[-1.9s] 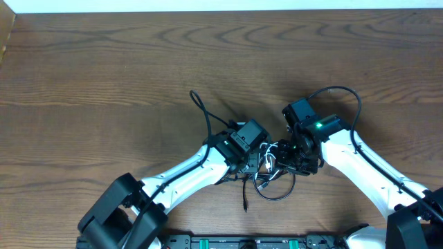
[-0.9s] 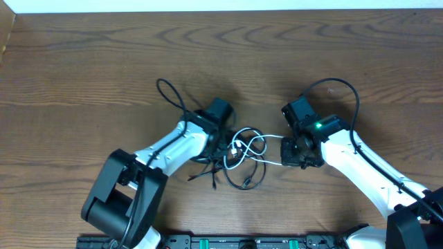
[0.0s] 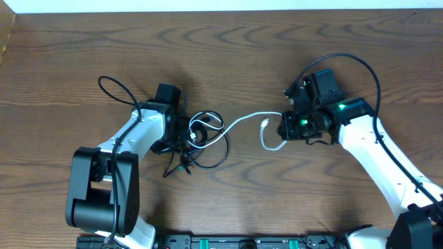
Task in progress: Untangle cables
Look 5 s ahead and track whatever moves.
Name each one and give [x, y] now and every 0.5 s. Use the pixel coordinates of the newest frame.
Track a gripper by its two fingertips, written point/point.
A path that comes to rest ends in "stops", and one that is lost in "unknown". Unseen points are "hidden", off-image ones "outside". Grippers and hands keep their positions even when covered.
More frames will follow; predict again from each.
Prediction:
white cable: [231, 129] [262, 129] [273, 135] [285, 142] [281, 133] [238, 139] [210, 142] [206, 142] stops
black cable bundle: [195, 144] [195, 145] [188, 148] [182, 151] [180, 150] [179, 148] stops
robot's left gripper: [172, 145]/[173, 145] [171, 146]/[173, 145] [163, 147]/[164, 147] [151, 151]/[152, 150] stops
robot's right gripper: [281, 131]/[281, 131] [341, 136]/[341, 136] [392, 145]/[392, 145] [392, 165]/[392, 165] [371, 130]/[397, 155] [332, 113]/[363, 126] [309, 116]/[335, 123] [234, 107]/[248, 105] [176, 119]/[186, 119] [168, 133]/[179, 136] [171, 130]/[183, 136]

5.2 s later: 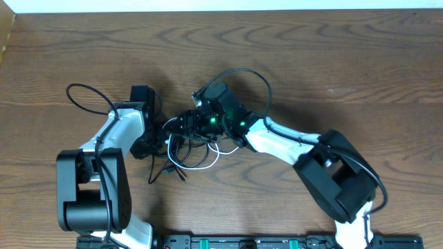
white cable: [204, 143] [202, 144] [197, 143] stops
robot's right gripper: [170, 129]/[182, 134] [160, 131]/[172, 136] [165, 127]/[177, 132] [162, 124]/[173, 127] [160, 125]/[173, 130] [169, 131]/[178, 135] [170, 131]/[179, 134] [171, 128]/[180, 131] [168, 119]/[177, 122] [169, 132]/[177, 134] [193, 144]/[196, 144]

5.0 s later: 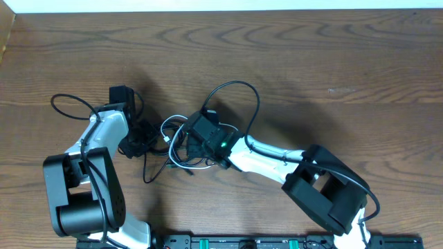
white cable: [196, 141] [208, 139] [215, 137] [210, 135] [209, 134] [208, 133] [207, 133] [207, 133] [206, 134] [214, 133] [236, 135]
black cable bundle: [179, 147] [191, 141] [193, 139] [190, 140] [189, 140] [187, 141] [186, 141] [186, 141] [187, 142] [187, 147] [187, 151]
robot's right gripper: [193, 144]/[196, 144] [228, 136]/[231, 136] [225, 133]/[236, 132] [203, 129]/[212, 126] [178, 149]/[189, 141] [181, 146]/[187, 142] [177, 141]/[186, 136] [175, 143]/[179, 141] [174, 139]/[174, 139] [189, 130]/[189, 130] [229, 124]/[229, 124]

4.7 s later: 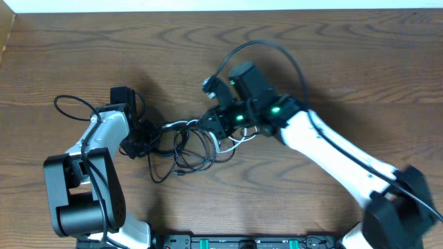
white cable: [220, 132] [246, 137] [267, 134] [284, 127] [302, 120] [315, 129] [314, 131] [313, 130] [313, 130] [314, 129] [318, 117]
robot's right gripper: [200, 125]/[200, 125] [258, 125]/[258, 125] [296, 129]/[296, 129] [294, 87]/[294, 87] [334, 91]/[334, 91] [331, 106]/[332, 106] [316, 124]/[350, 124] [312, 136]/[344, 137] [307, 140]/[331, 140] [307, 139]/[326, 139] [320, 118]/[320, 118]

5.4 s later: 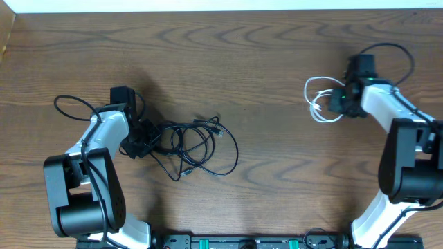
white cable: [323, 101] [343, 102] [343, 102] [344, 102] [351, 104] [357, 104] stops
black cable bundle: [193, 145] [193, 145] [193, 145] [193, 145] [193, 145] [192, 145] [202, 142] [207, 137] [209, 131] stops
robot's left gripper: [150, 150]/[157, 145] [150, 150]/[157, 145] [150, 150]/[157, 144] [150, 150]/[157, 145] [150, 150]/[157, 145] [151, 149]/[156, 145] [156, 144]/[158, 142] [184, 137]/[185, 136] [176, 120]/[182, 117] [181, 141]/[197, 135] [211, 133]/[229, 130]
robot's right gripper: [341, 107]/[341, 107] [356, 92]/[378, 101] [350, 93]/[378, 103] [345, 117]/[369, 126] [377, 121]/[377, 121] [367, 117]/[392, 138] [359, 86]/[384, 108] stops

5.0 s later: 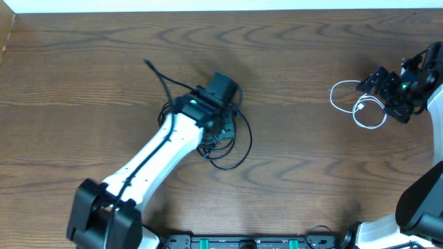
black cable bundle: [207, 129] [206, 129] [206, 130] [207, 129] [208, 129] [209, 130] [211, 131] [213, 131] [209, 136] [200, 142] [190, 149]
robot's left gripper: [211, 133]/[229, 130] [208, 150]/[221, 149] [185, 151]/[186, 150] [174, 146]/[175, 145] [184, 133]/[187, 131] [190, 125]/[208, 115] [201, 126]/[219, 117] [201, 124]/[225, 113] [218, 129]/[226, 126] [201, 110]/[202, 110] [143, 140]/[144, 140]

